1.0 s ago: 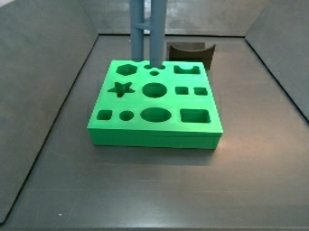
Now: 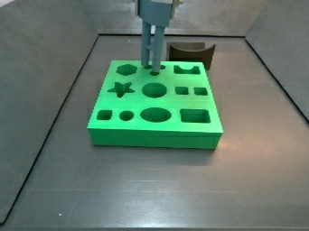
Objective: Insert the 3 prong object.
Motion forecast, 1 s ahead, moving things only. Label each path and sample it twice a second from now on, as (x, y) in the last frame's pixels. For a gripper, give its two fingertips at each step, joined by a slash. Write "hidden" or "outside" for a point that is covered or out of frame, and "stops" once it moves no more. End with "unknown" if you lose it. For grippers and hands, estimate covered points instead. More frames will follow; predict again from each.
blue three-prong object: (154, 28) (164, 32) (154, 32)
robot gripper: (137, 15)/(172, 19) (147, 18)/(181, 25) (138, 16)/(170, 26)

